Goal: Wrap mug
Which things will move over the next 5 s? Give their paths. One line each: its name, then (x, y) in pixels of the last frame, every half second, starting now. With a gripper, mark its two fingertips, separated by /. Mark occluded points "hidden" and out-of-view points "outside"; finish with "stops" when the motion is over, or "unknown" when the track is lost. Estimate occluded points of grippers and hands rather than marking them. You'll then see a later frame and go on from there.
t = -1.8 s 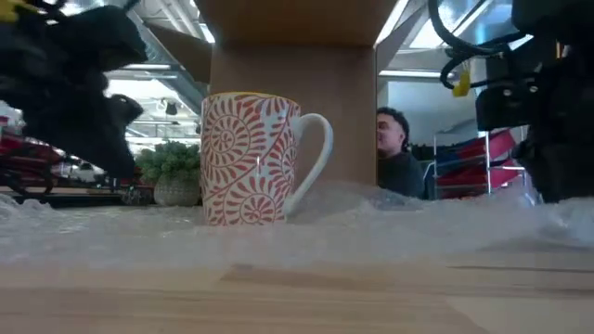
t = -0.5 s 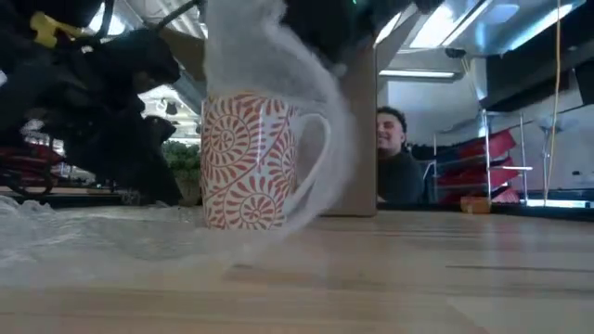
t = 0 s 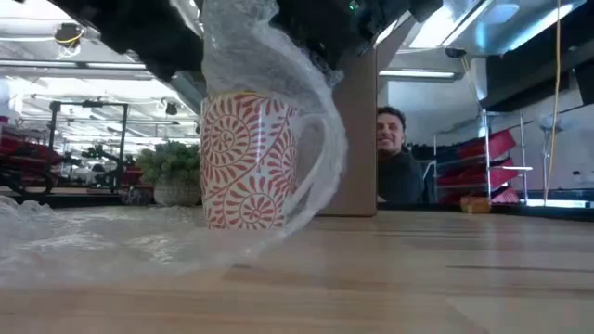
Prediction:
clear bubble wrap sheet: (202, 181) (210, 183) (212, 183) (204, 187) (197, 182) (199, 182) (197, 182) (194, 180) (179, 170) (158, 155) (155, 143)
left gripper: (169, 80)/(215, 82) (188, 117)/(228, 114) (188, 117)/(228, 114) (188, 117)/(228, 114) (188, 113)/(226, 111) (133, 76)/(162, 67) outside outside outside (103, 78)/(128, 65) (176, 63)/(191, 53)
right gripper: (252, 45)/(263, 39) (265, 30)/(277, 24) (330, 33)/(349, 39) (260, 58)/(277, 58) (232, 60)/(245, 56) (235, 60)/(248, 56) (234, 60)/(247, 56) (232, 59)/(245, 54) (226, 60)/(239, 56) (224, 64)/(237, 61) (233, 63)/(246, 60)

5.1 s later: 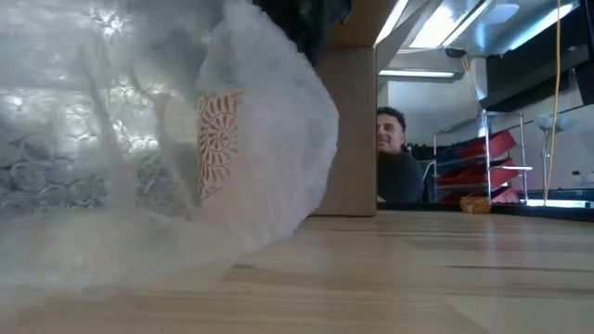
red and white patterned mug: (254, 159) (249, 160) (223, 156) (221, 155) (219, 154) (219, 155) (221, 156) (217, 156) (216, 156) (214, 156) (209, 156)
clear bubble wrap sheet: (154, 141) (155, 135) (141, 140) (143, 140) (146, 140) (145, 140) (142, 141) (140, 143) stops
left gripper: (190, 60)/(204, 51) (190, 60)/(204, 54) (181, 58)/(193, 51) (183, 56)/(195, 50) (185, 54)/(198, 49) (183, 56)/(196, 50) (180, 60)/(193, 54) (169, 60)/(182, 55) (167, 60)/(180, 55) (168, 60)/(181, 55) (174, 63)/(187, 57)
right gripper: (235, 63)/(248, 59) (227, 82)/(241, 82) (212, 76)/(226, 76) (211, 80)/(226, 81) (210, 84)/(226, 85) (212, 85)/(228, 87) (215, 84)/(230, 86) (210, 74)/(226, 76) (244, 80)/(258, 81) (258, 87)/(273, 87) (221, 85)/(236, 86)

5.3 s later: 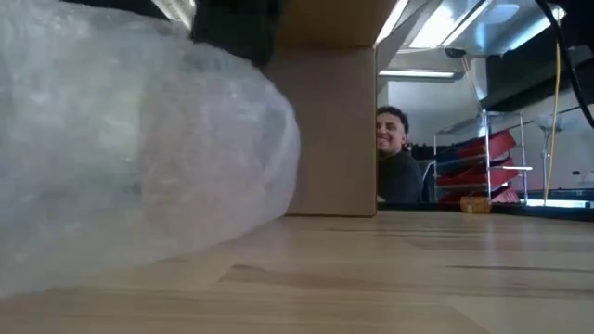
red and white patterned mug: (206, 156) (206, 156) (199, 154) (203, 154) (194, 154) (190, 153) (185, 152) (184, 151) (184, 151) (193, 156) (201, 160)
clear bubble wrap sheet: (135, 145) (135, 145) (132, 146) (132, 151) (128, 148) (127, 146) (125, 144) (124, 143) (124, 143) (139, 141) (153, 140)
left gripper: (179, 67)/(192, 60) (176, 68)/(189, 61) (175, 67)/(187, 60) (181, 65)/(194, 58) (174, 67)/(187, 60) (172, 68)/(185, 62) (170, 70)/(183, 63) (168, 71)/(181, 64) (167, 71)/(180, 64) (185, 54)/(199, 49) (203, 38)/(219, 34)
right gripper: (201, 87)/(217, 89) (266, 109)/(281, 108) (225, 87)/(239, 88) (204, 98)/(221, 100) (239, 71)/(251, 68) (213, 82)/(227, 80) (187, 92)/(203, 93) (177, 91)/(194, 93) (178, 82)/(195, 83) (205, 108)/(217, 108) (231, 135)/(240, 132)

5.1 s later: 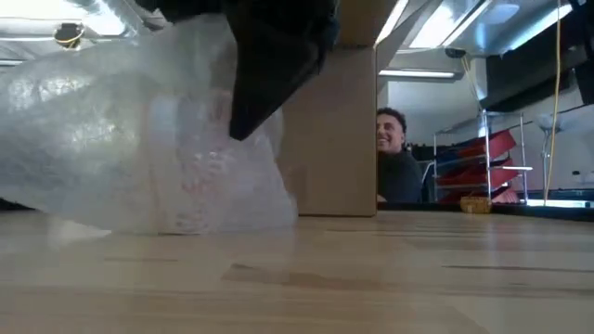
red and white patterned mug: (203, 161) (202, 161) (202, 162) (202, 162) (202, 162) (202, 162) (204, 162) (213, 161) (223, 159) (221, 159) (211, 159)
clear bubble wrap sheet: (156, 139) (153, 141) (160, 144) (159, 148) (158, 150) (154, 150) (152, 127) (169, 120) (186, 119) (184, 122) (170, 122)
left gripper: (206, 35)/(223, 31) (228, 55)/(244, 47) (193, 73)/(208, 66) (168, 53)/(184, 42) (69, 85)/(88, 77) (19, 111)/(34, 103) (62, 106)/(85, 94) (129, 95)/(151, 84) (184, 86)/(203, 77) (183, 85)/(201, 76) (171, 83)/(190, 73)
right gripper: (237, 140)/(244, 136) (254, 40)/(262, 41) (230, 53)/(242, 52) (225, 84)/(239, 83) (220, 88)/(234, 88) (218, 87)/(232, 87) (217, 86)/(231, 86) (217, 70)/(231, 71) (216, 61)/(230, 63) (208, 96)/(224, 97) (200, 112)/(217, 113)

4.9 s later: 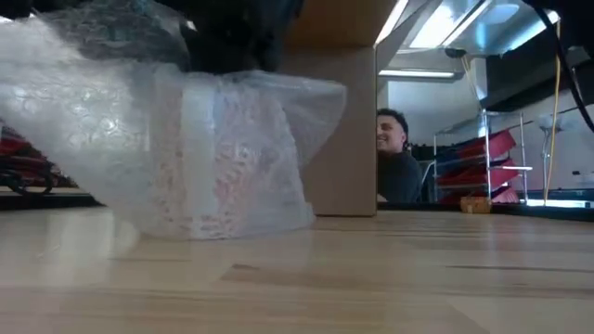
red and white patterned mug: (210, 160) (215, 158) (220, 157) (224, 156) stops
left gripper: (171, 83)/(189, 74) (174, 79)/(192, 70) (177, 74)/(195, 65) (179, 71)/(196, 62) (177, 76)/(194, 67) (175, 80)/(192, 72) (176, 80)/(193, 72) (176, 81)/(193, 72) (177, 81)/(193, 72) (179, 81)/(195, 73) (181, 82)/(197, 74)
right gripper: (199, 112)/(215, 114) (207, 109)/(223, 111) (215, 106)/(230, 107) (219, 96)/(233, 98) (207, 59)/(220, 61) (199, 32)/(211, 34) (207, 42)/(218, 42) (223, 52)/(234, 50) (276, 62)/(285, 62) (304, 95)/(316, 94) (241, 115)/(256, 116)

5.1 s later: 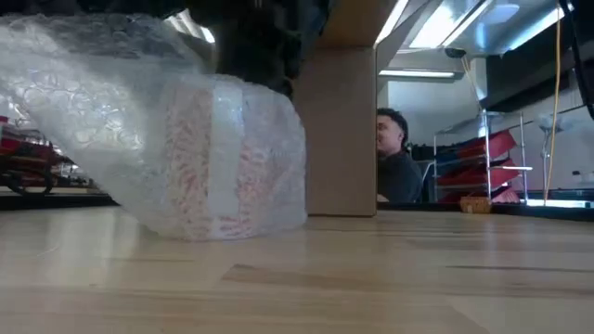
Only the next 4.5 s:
red and white patterned mug: (225, 161) (220, 161) (224, 160) (224, 160) (231, 160) (238, 160) stops
clear bubble wrap sheet: (162, 123) (161, 124) (163, 124) (172, 128) (171, 122) (174, 119) (184, 121) (203, 130) (215, 135) (216, 135)
left gripper: (182, 83)/(198, 74) (179, 81)/(195, 72) (183, 79)/(199, 71) (185, 84)/(201, 76) (191, 85)/(207, 76) (198, 84)/(214, 75) (201, 86)/(217, 77) (194, 99)/(212, 89) (188, 111)/(208, 99) (188, 111)/(208, 99)
right gripper: (228, 119)/(244, 121) (223, 114)/(239, 116) (203, 28)/(216, 31) (214, 96)/(229, 98) (222, 60)/(236, 62) (236, 102)/(252, 104) (240, 116)/(256, 117) (236, 118)/(252, 120) stops

